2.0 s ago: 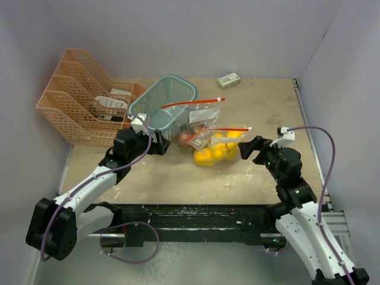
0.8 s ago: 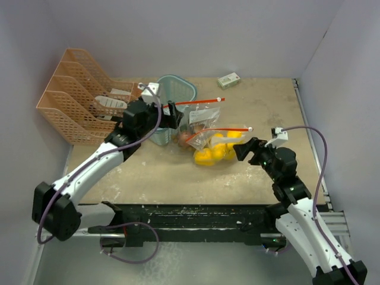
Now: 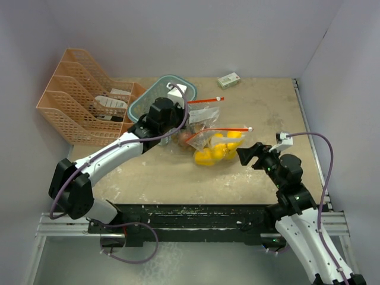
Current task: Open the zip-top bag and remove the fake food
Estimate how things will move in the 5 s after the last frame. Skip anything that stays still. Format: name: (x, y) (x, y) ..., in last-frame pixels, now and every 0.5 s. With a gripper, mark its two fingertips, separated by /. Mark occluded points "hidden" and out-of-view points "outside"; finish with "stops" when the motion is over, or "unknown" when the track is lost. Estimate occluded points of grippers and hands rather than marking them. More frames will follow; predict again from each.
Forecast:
zip-top bag of yellow fake fruit: (217, 145) (217, 145) (218, 147) (215, 151) (198, 161) (184, 168) (184, 168) (185, 168) (184, 168) (182, 167) (181, 167)
zip-top bag of brown and green fake food: (193, 123) (193, 123) (193, 123) (193, 123) (193, 123) (194, 122) (198, 119) (244, 121) (267, 122) stops
robot's left gripper: (189, 115)/(189, 115) (182, 93)/(203, 100) (208, 123)/(222, 135) (222, 140)/(222, 140) (192, 151)/(192, 151) (179, 155)/(179, 155) (177, 155)/(177, 155) (178, 153)/(178, 153) (179, 152)/(179, 152) (176, 151)/(176, 151) (173, 152)/(173, 152)
robot's right gripper: (238, 149)/(253, 149) (237, 149)/(252, 150) (238, 152)/(251, 154) (241, 154)/(253, 156) (232, 128)/(248, 130) (208, 110)/(223, 110) (211, 112)/(211, 112) (262, 92)/(271, 95) (231, 105)/(244, 108) (189, 95)/(201, 95) (166, 97)/(178, 95)

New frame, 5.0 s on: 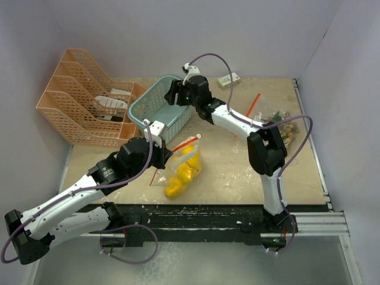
robot's left gripper: (173, 152)/(173, 152) (170, 153)/(170, 153) (167, 154)/(167, 154) (166, 155)/(166, 155) (167, 155)/(167, 155) (166, 155)/(166, 155) (168, 156)/(168, 156) (176, 153)/(176, 153) (183, 154)/(183, 154) (183, 155)/(183, 155) (184, 146)/(195, 153)
robot's right gripper: (166, 97)/(178, 95) (180, 88)/(191, 88) (183, 100)/(190, 100) (189, 102)/(197, 103) (186, 100)/(199, 100) (173, 101)/(186, 100) (168, 98)/(184, 95) (211, 106)/(227, 101) (200, 147)/(205, 136) (199, 149)/(199, 149) (201, 149)/(201, 149)

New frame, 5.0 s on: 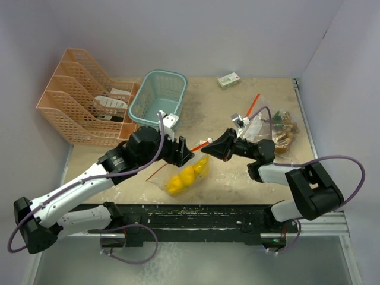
zip-top bag of yellow fake fruit: (183, 170) (183, 171) (183, 172) (183, 172) (183, 172) (184, 172) (184, 171) (196, 167) (199, 170) (197, 173) (199, 173)
robot's left gripper: (182, 146)/(194, 154) (202, 136)/(208, 142) (208, 139)/(212, 144) (210, 138)/(215, 144) (214, 142)/(214, 142) (212, 144)/(213, 146) (212, 145)/(212, 145) (208, 144)/(208, 144) (191, 158)/(191, 158) (186, 162)/(186, 162) (191, 157)/(191, 157)
robot's right gripper: (201, 149)/(201, 149) (199, 150)/(199, 150) (200, 153)/(200, 153) (201, 153)/(201, 153) (202, 153)/(202, 153) (202, 151)/(202, 151) (203, 151)/(203, 151) (208, 142)/(208, 142) (221, 120)/(221, 120) (217, 121)/(226, 114) (197, 138)/(204, 132)

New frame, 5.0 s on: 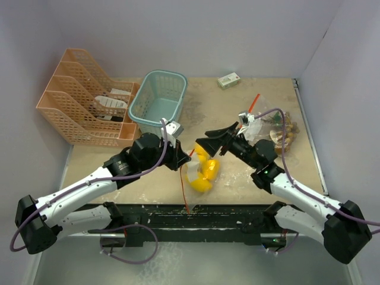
zip-top bag of yellow fake fruit: (199, 173) (199, 174) (198, 175) (197, 170) (200, 152) (209, 133) (201, 133) (191, 131) (208, 144) stops
robot's left gripper: (190, 158)/(190, 158) (191, 151)/(191, 151) (190, 147)/(190, 147) (192, 147)/(192, 147) (189, 147)/(189, 147) (183, 153)/(183, 153) (181, 157)/(181, 157) (183, 156)/(183, 156) (194, 160)/(194, 160) (200, 161)/(200, 161) (201, 161)/(201, 161)
robot's right gripper: (197, 138)/(205, 132) (190, 138)/(196, 134) (185, 140)/(187, 139) (188, 138)/(188, 138) (206, 114)/(206, 114) (222, 96)/(222, 96) (203, 90)/(203, 90) (199, 94)/(199, 94) (230, 111)/(241, 111) (227, 129)/(228, 128) (222, 143)/(222, 143)

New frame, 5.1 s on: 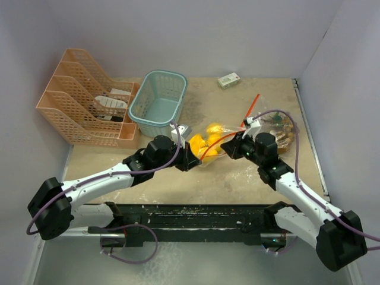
zip-top bag of yellow fake fruit: (211, 145) (208, 145) (207, 146) (202, 147) (199, 144) (198, 146) (197, 147) (198, 152) (194, 160) (191, 162) (189, 164)
robot's left gripper: (201, 161)/(201, 161) (200, 161)/(201, 161) (201, 162)/(202, 163) (198, 164)/(198, 165) (190, 158)/(200, 163) (183, 143)/(199, 148) (186, 138)/(204, 142) (194, 153)/(194, 153) (188, 159)/(188, 159) (181, 155)/(181, 155) (184, 164)/(184, 164)
robot's right gripper: (221, 144)/(221, 144) (216, 149)/(219, 149) (199, 158)/(209, 154) (195, 159)/(203, 156) (202, 150)/(202, 150) (205, 154)/(205, 154) (208, 156)/(208, 156) (210, 159)/(210, 159) (204, 160)/(206, 160) (201, 161)/(201, 161) (194, 165)/(199, 163)

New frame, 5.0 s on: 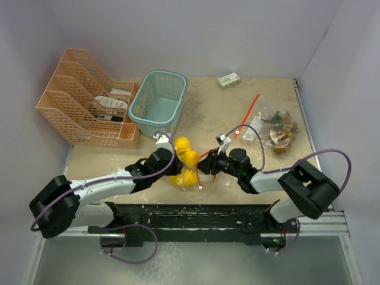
zip-top bag of yellow fake fruit: (189, 164) (188, 165) (187, 165) (189, 164) (190, 163) (195, 163) (197, 163) stops
robot's left gripper: (184, 164)/(184, 164) (183, 167)/(183, 167) (184, 166)/(184, 166) (182, 166)/(182, 166) (185, 165)/(185, 165) (191, 163)/(191, 163) (185, 160)/(185, 160) stops
robot's right gripper: (194, 165)/(199, 163) (186, 174)/(195, 169) (176, 186)/(185, 176) (179, 184)/(187, 177) (194, 178)/(204, 171) (208, 172)/(219, 167) (202, 176)/(214, 171) (201, 171)/(216, 166) (201, 170)/(216, 166) (209, 167)/(209, 167) (202, 171)/(211, 168)

